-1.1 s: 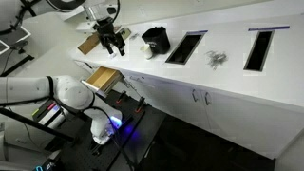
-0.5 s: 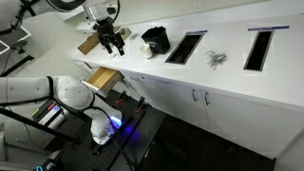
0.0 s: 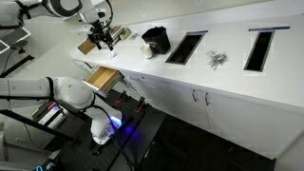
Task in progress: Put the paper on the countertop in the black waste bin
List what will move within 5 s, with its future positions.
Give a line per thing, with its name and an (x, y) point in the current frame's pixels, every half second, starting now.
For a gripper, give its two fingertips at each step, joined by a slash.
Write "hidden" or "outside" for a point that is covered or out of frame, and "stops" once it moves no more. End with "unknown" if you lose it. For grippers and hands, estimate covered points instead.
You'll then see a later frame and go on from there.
crumpled white paper: (113, 55) (113, 55) (113, 55) (113, 55) (113, 55) (113, 55) (113, 55) (113, 55) (113, 55) (114, 52) (117, 46)
gripper: (112, 50)/(101, 49) (104, 48)/(95, 49) (105, 49)/(97, 51) (108, 47)/(101, 50) (109, 48)/(102, 50) (114, 51)/(107, 52) (114, 53)/(107, 54) (114, 54)/(108, 55) (112, 55)/(110, 55) (112, 55)/(111, 55) (115, 46)/(115, 47)

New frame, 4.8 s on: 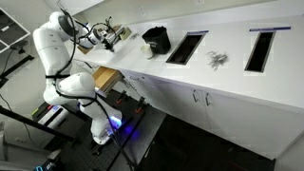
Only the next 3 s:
crumpled white paper: (115, 50) (121, 40) (128, 34) (135, 34) (142, 31) (148, 27) (155, 36)
gripper: (113, 51)/(113, 51) (119, 41)/(119, 41) (126, 36)/(126, 36) (131, 36)/(132, 36) (140, 35)/(140, 35) (146, 29)/(146, 28) (148, 30)/(147, 28)

